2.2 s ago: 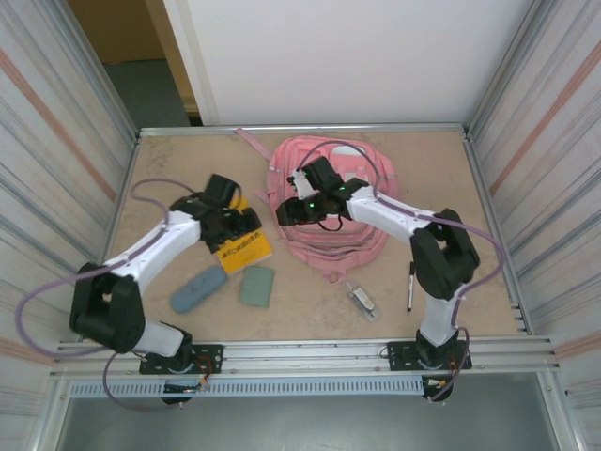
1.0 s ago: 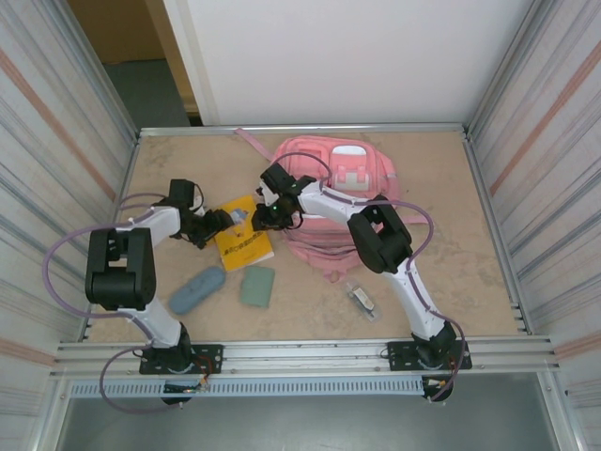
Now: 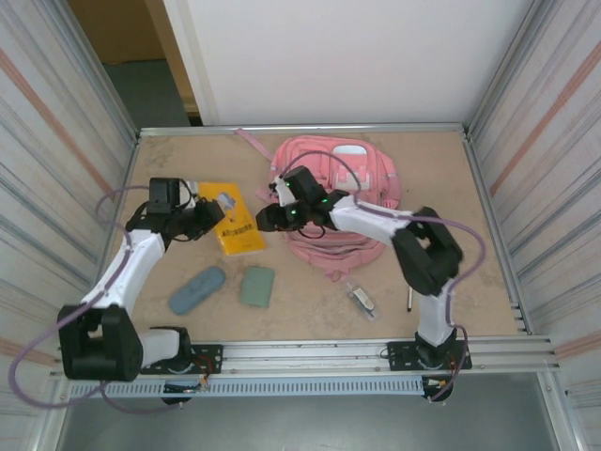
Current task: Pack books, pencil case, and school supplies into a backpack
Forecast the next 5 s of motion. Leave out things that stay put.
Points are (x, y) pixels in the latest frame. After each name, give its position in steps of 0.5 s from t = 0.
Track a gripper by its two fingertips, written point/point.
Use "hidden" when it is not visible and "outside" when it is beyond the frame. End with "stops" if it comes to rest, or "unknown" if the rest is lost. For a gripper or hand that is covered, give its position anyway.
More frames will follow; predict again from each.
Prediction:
yellow book: (230, 218) (268, 217) (303, 225) (328, 231) (338, 231) (367, 211) (364, 219) (338, 257) (322, 263) (324, 234) (319, 220)
pink backpack: (332, 201) (332, 201) (332, 201) (332, 201) (332, 201) (332, 201) (336, 200) (331, 200) (322, 198) (317, 198) (315, 199)
robot's left gripper: (222, 215)/(224, 213) (253, 214)/(255, 212) (296, 216)/(298, 214) (322, 231)/(323, 228) (321, 234)/(327, 221) (293, 224)/(307, 212) (296, 216)/(306, 209) (294, 188)/(294, 188) (291, 179)/(291, 178) (286, 175)/(286, 174) (280, 172)/(280, 172)
robot's right gripper: (256, 224)/(267, 224) (327, 195)/(364, 187) (332, 277)/(349, 238) (325, 276)/(331, 250) (341, 247)/(342, 244) (368, 230)/(369, 226) (366, 235)/(367, 232) (358, 277)/(358, 272) (331, 269)/(331, 265) (332, 238)/(332, 234) (308, 231)/(308, 228)

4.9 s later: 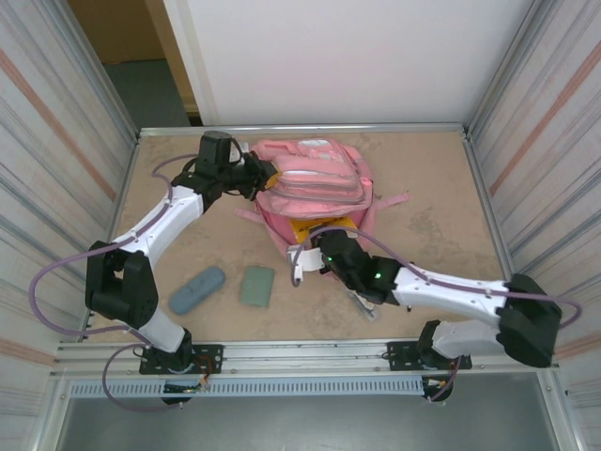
yellow book: (321, 224) (312, 207) hidden hidden hidden hidden hidden hidden hidden hidden hidden
pink backpack: (316, 199) (315, 199) (311, 196) (309, 196) (309, 196) (309, 196) (309, 195) (306, 195) (303, 194) (300, 194) (297, 193)
robot's left gripper: (280, 172)/(280, 171) (279, 172)/(280, 172) (278, 172)/(279, 172) (277, 173)/(277, 173) (276, 170)/(276, 170) (278, 171)/(278, 170) (278, 170)/(278, 170) (270, 199)/(276, 189) (233, 196)/(243, 184) (246, 191)/(247, 191) (251, 215)/(251, 215)
robot's right gripper: (312, 232)/(312, 229) (302, 211)/(302, 208) (298, 207)/(297, 205) (289, 202)/(288, 200) (289, 199)/(288, 193) (306, 234)/(304, 214) (311, 253)/(318, 236) (330, 229)/(352, 213) (314, 237)/(333, 225) (310, 248)/(332, 241) (327, 217)/(347, 216)

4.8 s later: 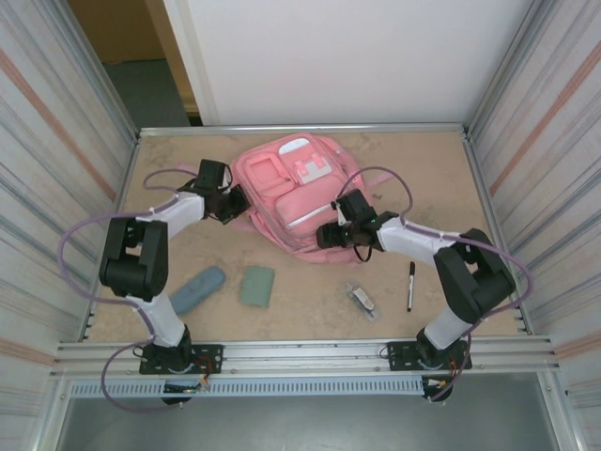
robot's left gripper: (250, 204)/(250, 204) (261, 225)/(261, 225) (272, 234)/(272, 234) (278, 236)/(278, 236) (281, 232)/(281, 232) (276, 233)/(277, 232) (256, 229)/(256, 229) (248, 208)/(248, 208) (230, 216)/(239, 203) (254, 242)/(264, 227) (261, 232)/(261, 231)
robot's right gripper: (322, 237)/(343, 234) (336, 197)/(357, 196) (308, 245)/(325, 230) (279, 266)/(295, 260) (280, 247)/(294, 245) (288, 246)/(288, 246) (315, 250)/(315, 250) (340, 247)/(340, 247) (305, 244)/(306, 244) (280, 254)/(280, 254) (280, 256)/(280, 256)

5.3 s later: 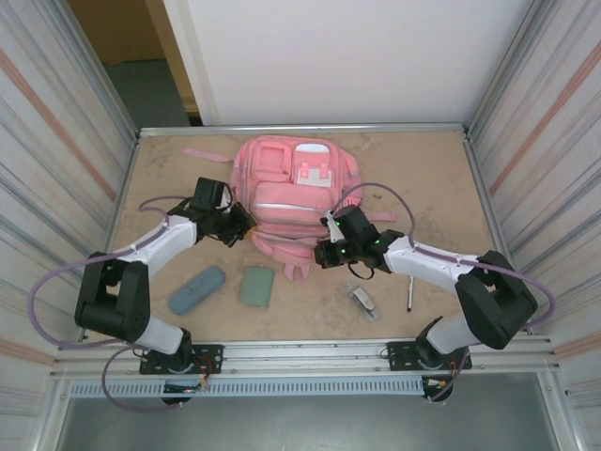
robot's left gripper: (254, 224)/(255, 224) (240, 197)/(246, 190) (235, 237)/(245, 226) (248, 233)/(252, 230) (249, 220)/(250, 220) (240, 209)/(240, 209) (235, 215)/(246, 208) (247, 206)/(260, 197) (264, 201)/(264, 201) (268, 180)/(268, 179) (268, 178)/(268, 178)
robot's right gripper: (317, 255)/(317, 255) (299, 259)/(299, 259) (266, 254)/(266, 254) (263, 259)/(263, 259) (304, 249)/(304, 249) (344, 235)/(347, 235) (354, 214)/(367, 215) (350, 212)/(364, 213) (342, 219)/(358, 219) (324, 208)/(337, 202) (335, 218)/(346, 212)

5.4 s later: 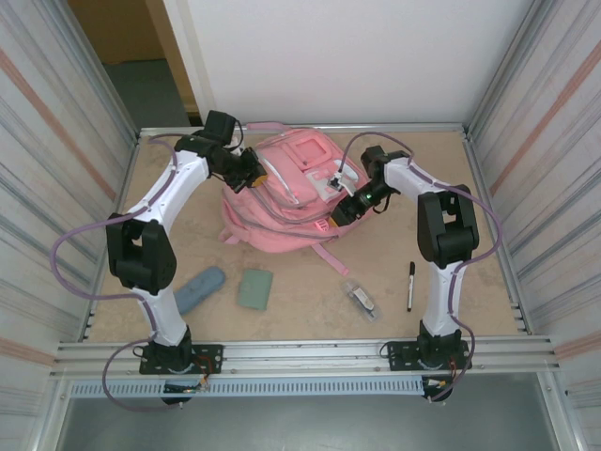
pink backpack: (293, 192) (294, 192) (294, 193) (294, 193) (292, 195) (291, 196) (293, 197) (300, 199) (307, 199) (315, 194) (316, 194)
robot's left gripper: (266, 176)/(266, 176) (267, 176)/(268, 176) (269, 177)/(269, 177) (268, 176)/(268, 176) (266, 177)/(266, 177) (266, 178)/(266, 178) (266, 179)/(266, 179) (268, 186)/(268, 186) (274, 195)/(274, 195) (279, 197)/(279, 196) (273, 204)/(279, 199)
robot's right gripper: (330, 224)/(334, 219) (331, 221)/(335, 216) (337, 215)/(344, 208) (334, 217)/(340, 212) (329, 222)/(336, 217) (330, 230)/(336, 226) (333, 222)/(334, 222) (329, 220)/(329, 220) (313, 235)/(313, 235) (291, 236)/(295, 236) (298, 223)/(309, 223)

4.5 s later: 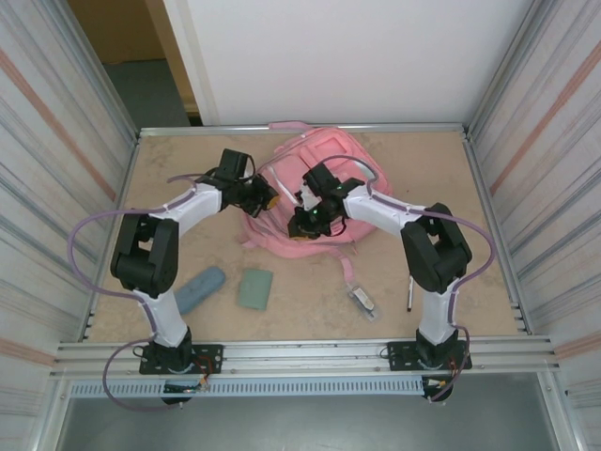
robot's left gripper: (279, 197)/(280, 196) (273, 205)/(279, 200) (299, 244)/(309, 243) (292, 251)/(303, 249) (267, 252)/(280, 248) (271, 248)/(283, 245) (277, 233)/(288, 232) (294, 219)/(306, 222) (305, 217)/(315, 222) (308, 219)/(320, 225) (301, 219)/(316, 224)
robot's right gripper: (290, 236)/(294, 236) (299, 222)/(310, 222) (328, 223)/(340, 216) (309, 230)/(315, 214) (298, 224)/(302, 209) (298, 222)/(301, 206) (299, 199)/(299, 199) (301, 195)/(301, 195) (302, 194)/(302, 194) (305, 191)/(305, 191) (300, 192)/(300, 192)

